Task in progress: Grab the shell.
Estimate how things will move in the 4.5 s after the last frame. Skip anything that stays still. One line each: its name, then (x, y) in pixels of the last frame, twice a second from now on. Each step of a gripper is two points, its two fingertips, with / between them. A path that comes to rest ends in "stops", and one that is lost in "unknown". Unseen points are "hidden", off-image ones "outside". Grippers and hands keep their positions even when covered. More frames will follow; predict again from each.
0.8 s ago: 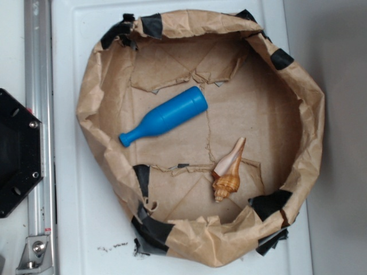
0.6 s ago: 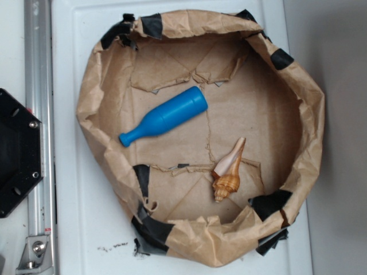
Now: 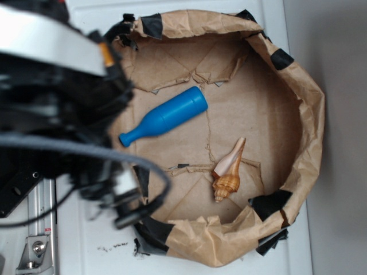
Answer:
orange conch shell: (228, 173) (228, 173) hidden hidden (228, 174) (228, 174) (228, 174) (231, 167) (231, 118) (232, 94)
black robot gripper: (95, 109)/(115, 175) (190, 116)/(217, 170) (209, 144)/(237, 196) (207, 149)/(227, 196) (198, 109)/(213, 155) (209, 116)/(235, 167) (217, 140)/(245, 194) (219, 148)/(239, 188) (217, 102)/(231, 139) (217, 77)/(226, 115)

